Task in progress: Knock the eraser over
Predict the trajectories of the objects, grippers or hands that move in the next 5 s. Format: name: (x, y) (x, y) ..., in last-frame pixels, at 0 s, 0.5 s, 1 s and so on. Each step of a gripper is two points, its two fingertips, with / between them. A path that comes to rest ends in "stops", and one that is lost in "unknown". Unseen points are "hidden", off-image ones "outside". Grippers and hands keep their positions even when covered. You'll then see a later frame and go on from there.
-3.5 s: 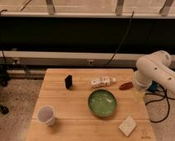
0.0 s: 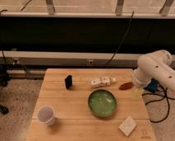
robot's right gripper: (134, 99)/(128, 79) (133, 98)/(128, 79) (133, 98)/(127, 78) (133, 97)/(127, 78) (133, 96)/(127, 77) (132, 96)/(126, 77) (132, 96)/(126, 76) (132, 95)/(126, 76) (132, 96)/(125, 77) (121, 100)/(110, 83) (114, 102)/(102, 86)

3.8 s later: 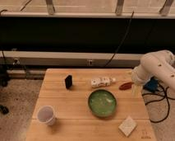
black eraser: (69, 82) (69, 82) (69, 82) (69, 82) (69, 82) (69, 82) (69, 82) (69, 82) (68, 82) (67, 81) (64, 80)
robot's right gripper: (132, 95)/(126, 76) (126, 98)/(116, 80) (117, 102)/(106, 85) (109, 102)/(98, 86) (97, 98)/(91, 90) (88, 94)/(87, 93) (79, 93)/(79, 92) (73, 90)/(72, 89) (71, 87)/(70, 86) (68, 84)/(68, 83) (66, 79)/(65, 78)

